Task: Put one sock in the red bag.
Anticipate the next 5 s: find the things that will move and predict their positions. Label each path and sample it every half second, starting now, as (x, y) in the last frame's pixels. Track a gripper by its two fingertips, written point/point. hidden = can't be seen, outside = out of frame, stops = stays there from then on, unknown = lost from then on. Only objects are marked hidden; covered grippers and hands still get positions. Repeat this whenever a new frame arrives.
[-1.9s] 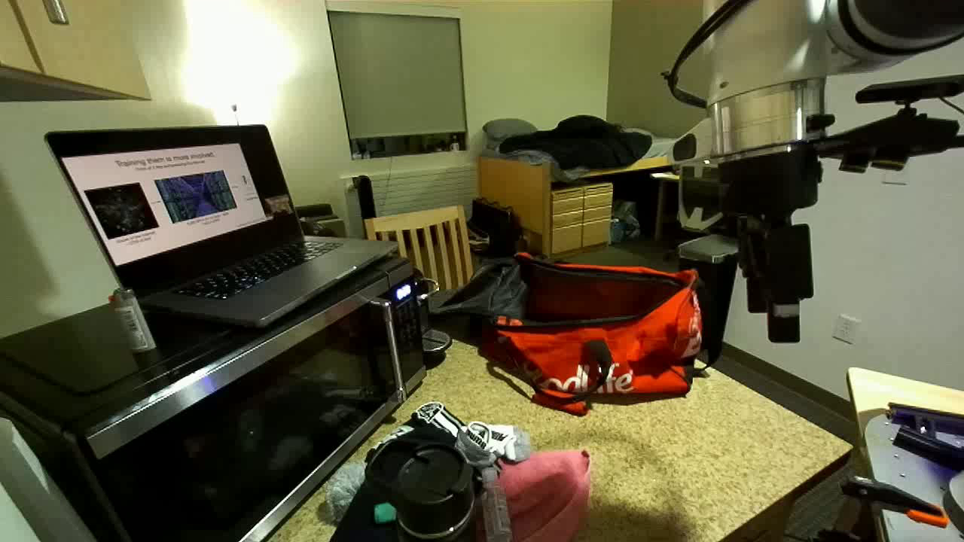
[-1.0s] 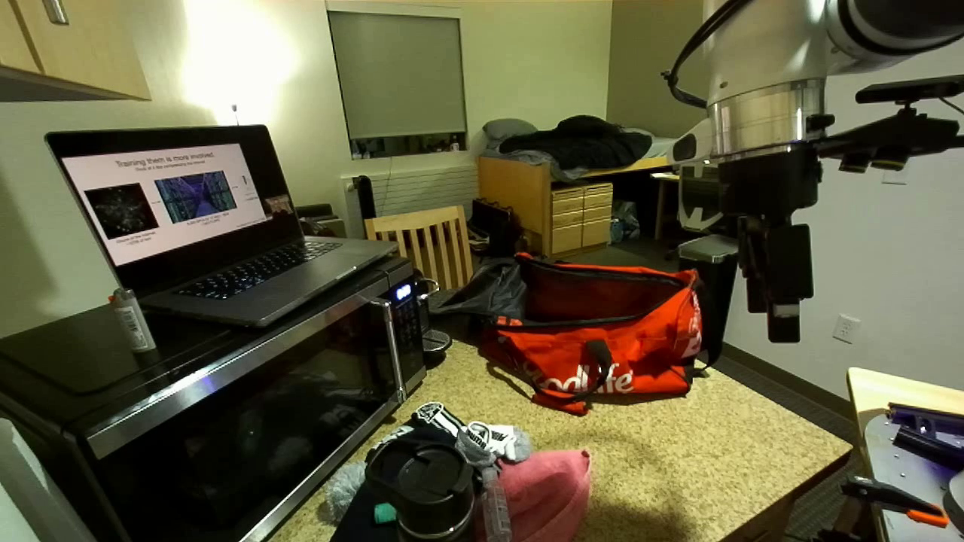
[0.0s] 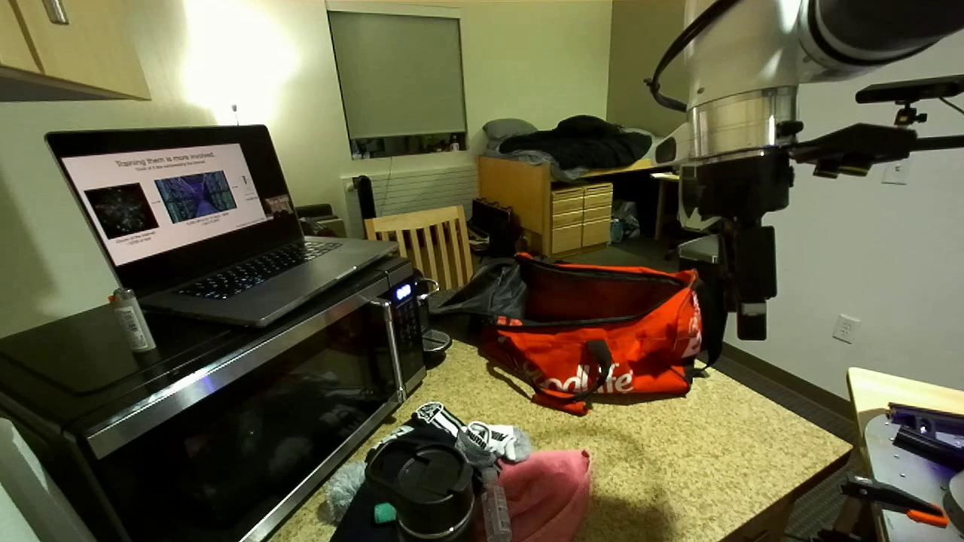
gripper: (739, 311)/(752, 337) (684, 320)/(685, 346) (633, 326)/(627, 354) (605, 345)/(593, 373) (589, 343)/(571, 367) (557, 339)/(537, 362) (538, 364)/(519, 393) (531, 383)/(516, 418) (522, 389)/(507, 424) (500, 400)/(484, 437) (495, 411)/(480, 448)

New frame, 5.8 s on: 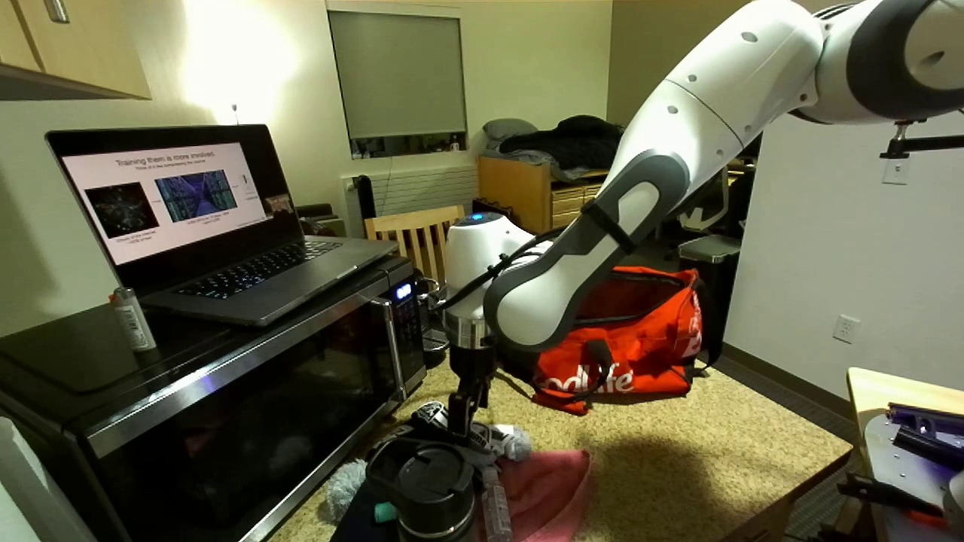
white and gray sock: (494, 441) (496, 440) (497, 439) (503, 426) (518, 388) (539, 345) (563, 301) (594, 267) (615, 247) (613, 243) (601, 255)
gripper: (482, 407)/(464, 442) (476, 421)/(465, 441) (471, 430)/(470, 433) (487, 410)/(485, 412) (509, 359)/(508, 360) (529, 313)/(527, 314) (553, 268)/(552, 269) (585, 233)/(583, 234) (607, 212)/(605, 213) (610, 206)/(608, 207) (591, 222)/(590, 223)

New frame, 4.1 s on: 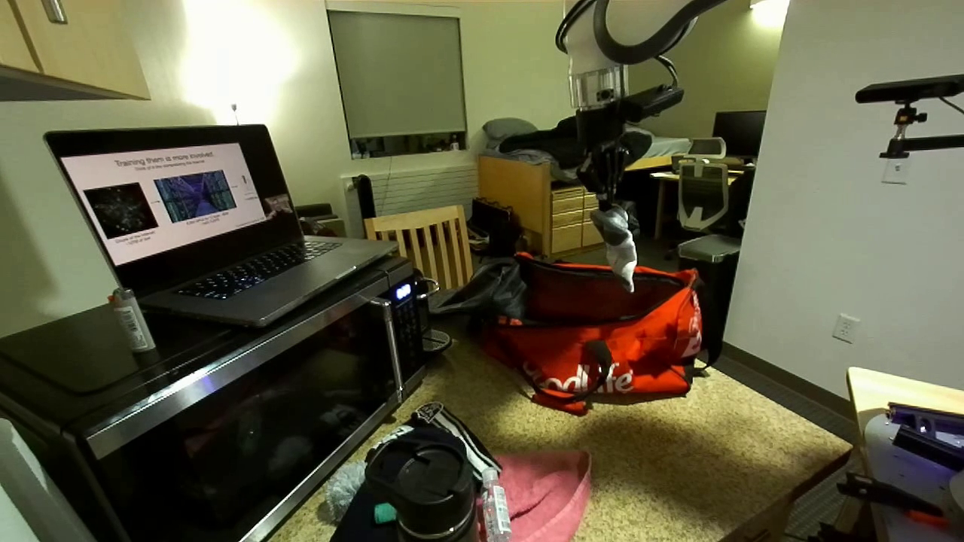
white and gray sock: (618, 244) (613, 243) (599, 258) (604, 259) (607, 263) (607, 271) (604, 279) hidden hidden hidden hidden
gripper: (609, 210)/(607, 211) (608, 207)/(607, 208) (590, 225)/(589, 226) (595, 228)/(594, 229) (602, 232)/(601, 233) (599, 241)/(597, 242) (595, 246)/(593, 248) (598, 242)/(582, 253) (585, 241)/(557, 260) (582, 224)/(553, 243) (570, 218)/(546, 233)

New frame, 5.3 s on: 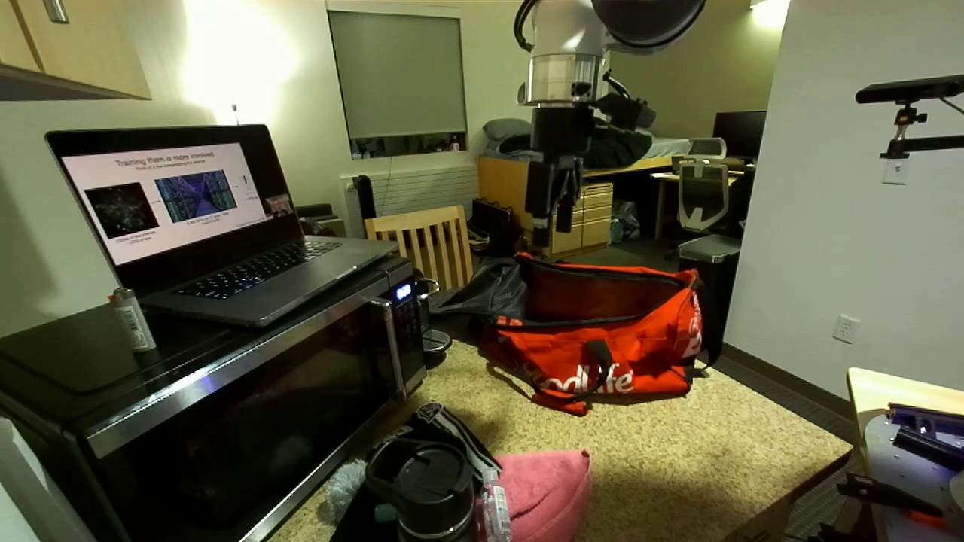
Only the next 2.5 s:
gripper: (563, 232)/(542, 246) (577, 270)/(563, 290) (588, 300)/(577, 325) (592, 314)/(583, 342) stops

